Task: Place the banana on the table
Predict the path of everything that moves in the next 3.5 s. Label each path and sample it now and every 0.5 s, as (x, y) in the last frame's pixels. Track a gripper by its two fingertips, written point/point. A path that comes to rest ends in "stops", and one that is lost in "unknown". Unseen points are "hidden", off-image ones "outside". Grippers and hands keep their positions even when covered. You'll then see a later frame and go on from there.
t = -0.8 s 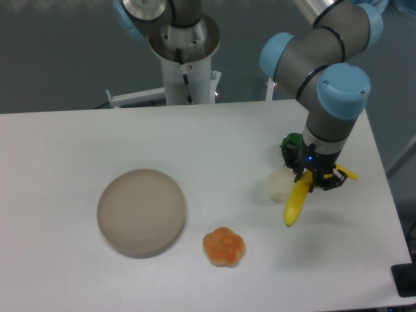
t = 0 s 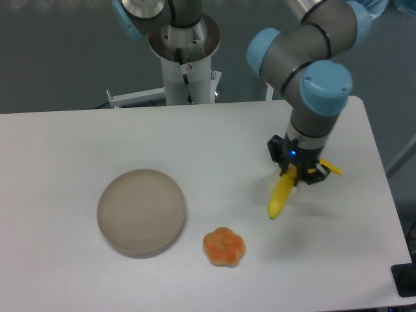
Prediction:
yellow banana: (297, 174) (257, 150) (224, 132) (220, 138) (219, 143) stops
gripper: (293, 182)/(291, 180) (247, 151)/(245, 149) (218, 132)/(216, 130) (215, 136)/(213, 134) (217, 144)/(212, 140) (229, 153)/(207, 132) (263, 167)/(236, 147) (312, 182)/(280, 160)

